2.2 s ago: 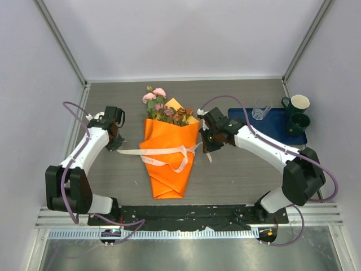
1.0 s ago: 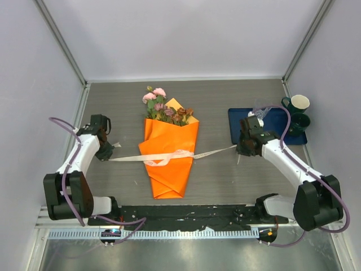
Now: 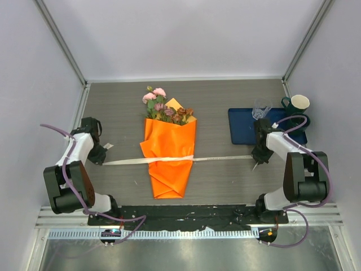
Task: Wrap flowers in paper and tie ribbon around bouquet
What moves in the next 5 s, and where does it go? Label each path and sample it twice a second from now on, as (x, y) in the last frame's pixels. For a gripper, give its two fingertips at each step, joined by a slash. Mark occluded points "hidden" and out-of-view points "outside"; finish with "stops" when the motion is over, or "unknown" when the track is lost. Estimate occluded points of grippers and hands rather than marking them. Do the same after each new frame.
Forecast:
cream ribbon: (173, 159) (173, 159) (173, 159) (173, 159) (171, 159) (170, 160) (167, 161) (167, 166) (170, 171) (171, 164) (170, 156)
robot's left gripper: (101, 164)/(101, 164) (103, 164)/(112, 152) (131, 175)/(136, 155) (134, 177)/(136, 158) (135, 176)/(137, 158) (143, 165)/(143, 164) (122, 162)/(122, 162) (97, 177)/(97, 177) (94, 183)/(94, 183) (96, 168)/(96, 168) (109, 144)/(109, 144)
robot's right gripper: (260, 163)/(260, 163) (253, 152)/(268, 161) (210, 146)/(224, 157) (203, 157)/(210, 165) (205, 162)/(205, 162) (206, 162)/(206, 162) (228, 154)/(228, 154) (249, 165)/(249, 165) (252, 166)/(252, 166) (255, 163)/(255, 163) (244, 137)/(244, 137)

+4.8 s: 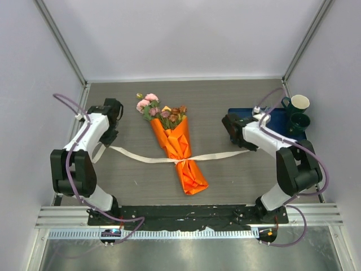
orange-wrapped flower bouquet: (174, 142) (171, 136) (175, 142) (176, 141) (175, 141) (175, 141) (175, 141) (170, 138) (170, 137) (171, 137) (174, 137)
cream ribbon: (171, 159) (168, 151) (171, 158) (172, 156) (173, 156) (174, 156) (179, 156) (183, 151) stops
robot's left gripper: (106, 146)/(106, 146) (94, 151)/(94, 151) (98, 166)/(98, 166) (93, 157)/(102, 144) (135, 172)/(143, 154) (162, 167)/(164, 151) (149, 160)/(149, 159) (141, 151)/(141, 151) (139, 150)/(139, 150) (144, 153)/(144, 152) (140, 153)/(141, 148)
robot's right gripper: (258, 147)/(258, 147) (252, 142)/(252, 142) (263, 154)/(263, 154) (258, 144)/(258, 144) (247, 144)/(247, 144) (247, 144)/(247, 144) (250, 138)/(250, 138) (251, 138)/(251, 138) (253, 136)/(253, 136) (253, 139)/(253, 139) (255, 140)/(255, 140)

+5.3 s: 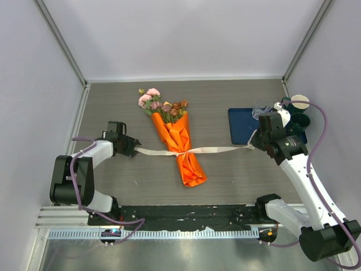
cream ribbon: (182, 152) (182, 152) (185, 152) (190, 152) (183, 151) (169, 154) (172, 159) stops
robot's left gripper: (137, 151)/(139, 145) (136, 151)/(138, 147) (137, 142)/(137, 142) (165, 152)/(165, 152) (175, 158)/(175, 158) (171, 172)/(171, 172) (177, 171)/(177, 171) (178, 162)/(178, 162) (178, 155)/(178, 155) (173, 157)/(173, 157) (171, 160)/(171, 160)
robot's right gripper: (255, 140)/(255, 140) (255, 141)/(255, 141) (251, 142)/(251, 142) (233, 133)/(233, 133) (209, 122)/(209, 122) (154, 152)/(155, 152) (161, 160)/(167, 158) (187, 142)/(204, 137) (171, 185)/(180, 169) (155, 181)/(160, 165) (154, 172)/(157, 163)

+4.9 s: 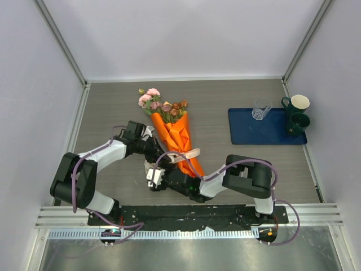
cream ribbon: (171, 159) (171, 159) (170, 159) (173, 160) (179, 153) (178, 150) (184, 152) stops
robot's left gripper: (171, 160)/(171, 160) (170, 160)/(170, 160) (170, 156)/(170, 156) (168, 150)/(168, 150) (160, 139)/(160, 139) (157, 131)/(157, 131) (157, 132)/(157, 132) (157, 133)/(157, 133) (160, 141)/(160, 141) (159, 143)/(159, 143) (157, 143)/(157, 143)
robot's right gripper: (153, 176)/(158, 162) (155, 166)/(155, 166) (150, 173)/(150, 173) (184, 166)/(184, 166) (205, 155)/(205, 155) (211, 151)/(211, 151) (234, 159)/(234, 159) (245, 163)/(245, 163) (205, 148)/(216, 148) (190, 150)/(195, 147) (187, 157)/(192, 154)

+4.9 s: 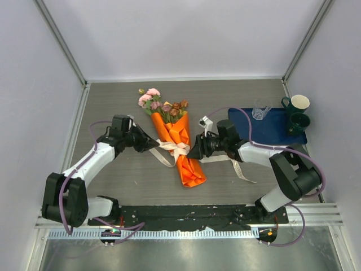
robot's left gripper: (158, 144)/(158, 144) (158, 144)/(158, 144) (153, 148)/(153, 148) (149, 165)/(150, 164) (159, 137)/(164, 134) (182, 145)/(188, 145) (174, 144)/(181, 144) (181, 150)/(183, 150) (180, 147)/(180, 147) (181, 146)/(181, 146) (178, 151)/(178, 151)
robot's right gripper: (187, 156)/(192, 153) (188, 153)/(191, 151) (189, 153)/(189, 153) (192, 157)/(192, 157) (188, 155)/(188, 155) (188, 156)/(189, 156) (189, 157)/(189, 157) (189, 157)/(189, 157) (186, 155)/(186, 155) (182, 154)/(182, 154) (179, 151)/(180, 151)

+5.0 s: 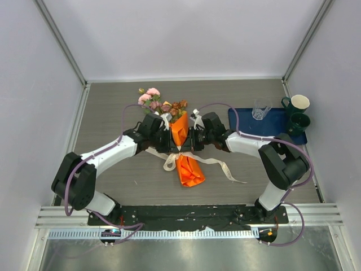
robot's left gripper: (178, 151)/(178, 151) (179, 151)/(179, 151) (178, 157)/(178, 157) (178, 156)/(178, 156) (178, 156)/(178, 156) (181, 158)/(182, 158) (171, 154)/(176, 153) (167, 154)/(171, 153) (167, 154)/(172, 152) (171, 153)/(174, 151) (172, 154)/(174, 153)
robot's right gripper: (180, 151)/(180, 151) (178, 152)/(178, 152) (177, 151)/(177, 152) (179, 150)/(184, 153) (174, 148)/(179, 153) (172, 149)/(174, 153) (173, 153)/(173, 153) stops

